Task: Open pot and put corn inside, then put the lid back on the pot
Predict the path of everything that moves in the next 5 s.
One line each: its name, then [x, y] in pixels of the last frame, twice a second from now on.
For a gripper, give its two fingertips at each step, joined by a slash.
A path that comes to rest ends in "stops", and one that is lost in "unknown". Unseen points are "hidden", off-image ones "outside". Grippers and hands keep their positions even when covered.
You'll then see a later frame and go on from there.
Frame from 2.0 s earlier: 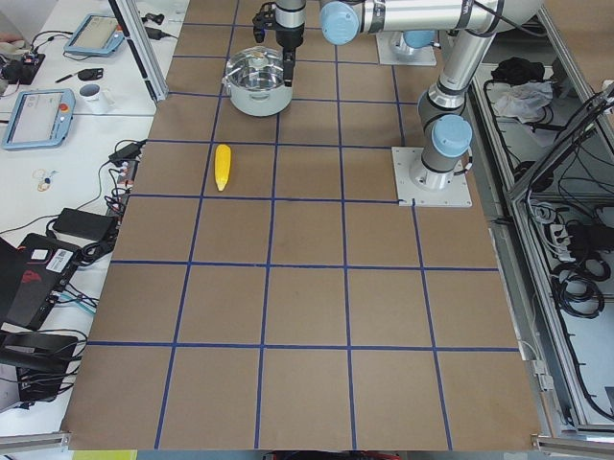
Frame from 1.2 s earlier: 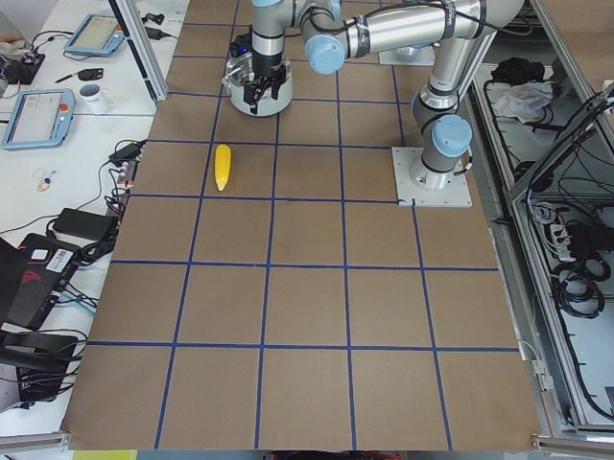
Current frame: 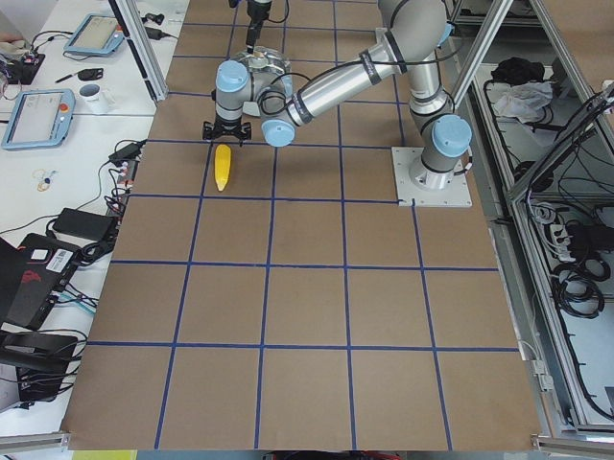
yellow corn cob: [223, 166] [223, 166] [222, 166] [222, 165] [222, 165] [224, 150] [233, 110] [248, 78] [255, 68] [259, 71] [258, 74]
glass pot lid: [257, 67] [257, 67] [258, 65] [261, 55] [264, 46] [271, 31] [281, 13] hidden hidden hidden hidden
robot's left gripper: [213, 145]/[239, 145] [211, 156]/[237, 157] [210, 163]/[235, 164] [212, 168]/[236, 168] [218, 173]/[230, 173] [215, 158]/[228, 159] [225, 111]/[235, 112] [240, 76]/[250, 77] [251, 67]/[260, 67] [252, 73]/[261, 74] [254, 77]/[263, 77]
robot's right gripper: [250, 53]/[256, 39] [249, 65]/[254, 50] [251, 66]/[255, 53] [252, 65]/[254, 57] [252, 56]/[254, 49] [267, 25]/[269, 17] [274, 2]/outside outside stops

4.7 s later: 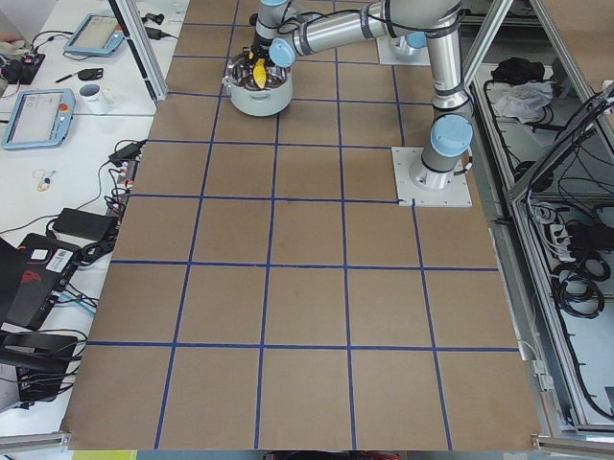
glass pot lid: hidden hidden hidden hidden [265, 14] [264, 30] [262, 50] [261, 67] stops
robot's left gripper: [253, 74]/[262, 75] [252, 77]/[265, 77] [249, 63]/[270, 64] [246, 64]/[269, 60] [243, 85]/[261, 71] [266, 91]/[271, 72] [282, 90]/[282, 71] stops
robot's right gripper: outside outside outside outside [259, 2]/outside [254, 40]/[256, 33] [256, 58]/[257, 51] [256, 66]/[257, 58] stops

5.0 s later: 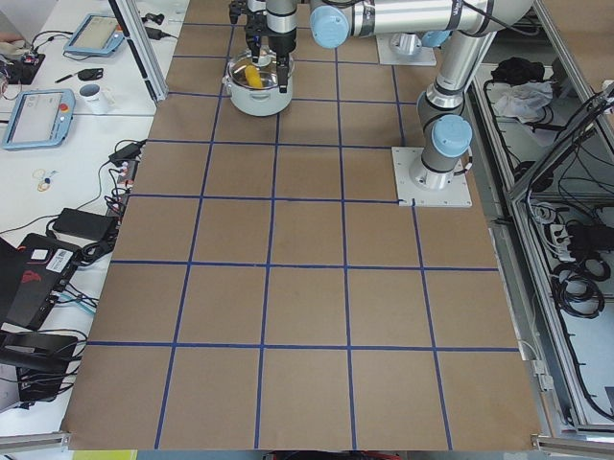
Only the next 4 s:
robot's right gripper: [255, 64]/[256, 57] [253, 63]/[253, 56] [252, 64]/[253, 57] [253, 65]/[254, 58] [254, 67]/[255, 53] [253, 57]/[255, 42] [270, 19]/[269, 5] outside outside

